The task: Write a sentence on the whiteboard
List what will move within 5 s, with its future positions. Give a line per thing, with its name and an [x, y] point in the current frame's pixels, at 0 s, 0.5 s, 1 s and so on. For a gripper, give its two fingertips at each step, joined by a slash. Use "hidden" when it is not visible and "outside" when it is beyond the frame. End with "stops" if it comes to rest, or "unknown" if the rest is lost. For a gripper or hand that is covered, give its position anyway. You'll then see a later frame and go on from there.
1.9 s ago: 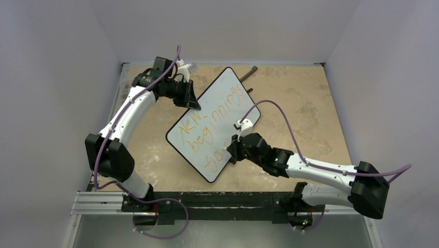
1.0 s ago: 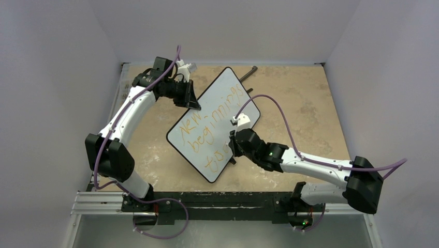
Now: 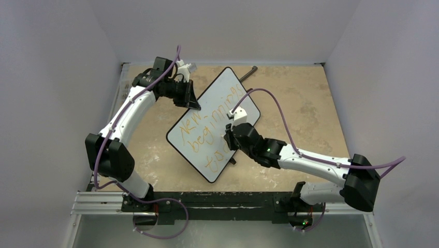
white marker pen: [230, 138] [235, 146] [238, 142] [242, 138] stops
robot's right gripper: [225, 136]/[227, 136] [230, 144]/[232, 144] [234, 147]/[236, 146] [239, 136]/[240, 135] [237, 132]/[238, 132] [232, 133]/[234, 132] [233, 138]/[234, 138] [234, 139]/[236, 138] [233, 133]/[234, 133] [232, 133]/[234, 132] [235, 137]/[236, 136]

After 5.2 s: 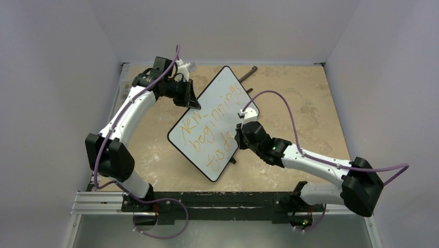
white marker pen: [240, 138] [240, 132] [241, 127] [240, 126] [242, 130] [244, 127] [243, 123] [242, 120] [244, 124] [247, 132] [246, 135]
robot's right gripper: [236, 136]/[238, 136] [238, 128]/[239, 128] [237, 124]/[238, 124] [235, 124]/[236, 124] [238, 130]/[239, 129] [239, 127]/[241, 127] [238, 118]/[240, 118] [237, 115]/[238, 114] [241, 125]/[242, 125] [244, 133]/[245, 133] [242, 136]/[243, 135]

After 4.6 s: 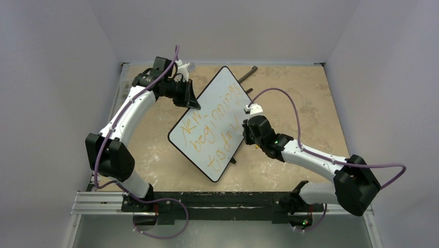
white marker pen: [248, 134] [246, 136] [251, 129] [257, 120] [260, 126] [261, 128] [262, 126] [265, 122] [274, 114] [294, 100] [306, 99]
robot's left gripper: [198, 107]/[199, 107] [198, 107]/[199, 107] [198, 107]/[199, 107] [198, 107]/[199, 107] [192, 108]/[195, 108] [188, 110]/[194, 110] [186, 108]/[195, 109] [182, 105]/[195, 106] [188, 98]/[202, 103] [231, 116]/[241, 121] [254, 129]/[261, 132]
robot's right gripper: [244, 134]/[245, 133] [241, 136]/[242, 136] [240, 122]/[241, 122] [253, 119]/[254, 119] [256, 123]/[257, 122] [256, 125]/[257, 125] [255, 125]/[256, 125] [257, 123]/[258, 123] [267, 108]/[269, 108] [289, 90]/[291, 90] [305, 92]/[307, 93]

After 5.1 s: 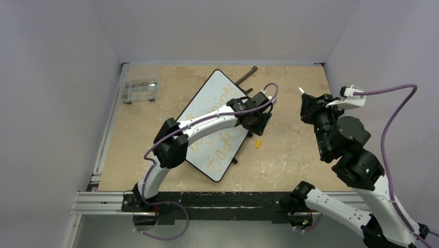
white marker pen: [307, 100] [307, 100] [303, 100] [302, 101] [305, 103] [299, 104] [281, 102] [264, 98] [246, 101] [229, 107] [215, 113]
orange marker cap: [258, 143] [258, 143] [258, 143] [260, 143] [261, 139] [248, 123] [222, 105] [184, 105] [179, 103] [185, 105] [190, 107]
robot's left gripper: [255, 130]/[262, 133] [257, 138]/[262, 140] [258, 141]/[262, 143] [261, 142]/[262, 142] [263, 141]/[264, 141] [252, 112]/[252, 112] [218, 101]/[219, 100] [179, 99]/[179, 99] [174, 102]/[174, 101] [181, 105]/[181, 104] [186, 107]/[186, 106]
robot's right gripper: [305, 93]/[307, 94] [305, 94]/[306, 94] [302, 94]/[303, 94] [299, 94]/[301, 95] [302, 97]/[304, 97] [298, 99]/[300, 99] [275, 97]/[276, 97] [261, 94]/[263, 94] [240, 99]/[242, 98] [226, 103]/[227, 102] [209, 113]/[210, 112]

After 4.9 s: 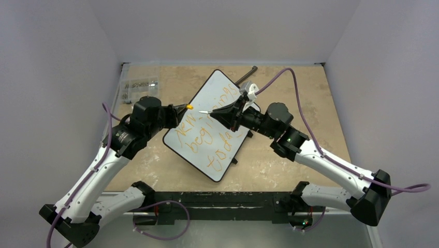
white marker pen: [216, 114] [211, 112] [210, 111] [213, 108] [211, 109] [210, 110] [208, 110] [207, 110] [205, 110] [203, 109] [200, 106]
robot's right gripper: [211, 113]/[212, 111] [206, 111]/[207, 110] [206, 110]/[207, 109] [209, 106]/[210, 105] [207, 108]/[208, 107] [206, 109]/[207, 108] [206, 110]/[207, 109] [204, 110]/[205, 109] [201, 108]/[202, 107] [197, 108]/[198, 107] [193, 103]/[194, 102]

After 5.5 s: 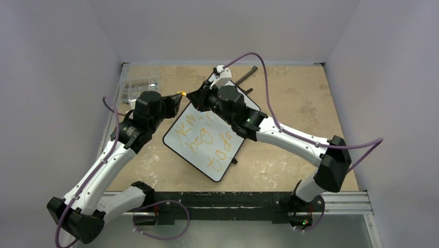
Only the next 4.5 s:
white marker pen: [194, 98] [194, 96] [211, 92] [235, 87] hidden hidden hidden [273, 145] stops
orange marker cap: [182, 93] [183, 93] [201, 87] [227, 81] hidden hidden hidden [275, 134] stops
robot's left gripper: [184, 97]/[184, 96] [194, 101]/[193, 100] [196, 107]/[195, 94] [189, 105]/[192, 92] [171, 104]/[187, 97] [157, 109]/[180, 107] [152, 112]/[176, 113] [150, 113]/[174, 115] [147, 115]/[171, 116] [139, 116]/[164, 116]
robot's right gripper: [187, 96]/[189, 95] [191, 94]/[192, 94] [212, 85]/[213, 86] [246, 93]/[247, 93] [271, 117]/[273, 117] [279, 128]/[280, 128] [277, 128]/[283, 132] [275, 125]/[289, 135] [281, 103]/[300, 112] [291, 88]/[311, 94]

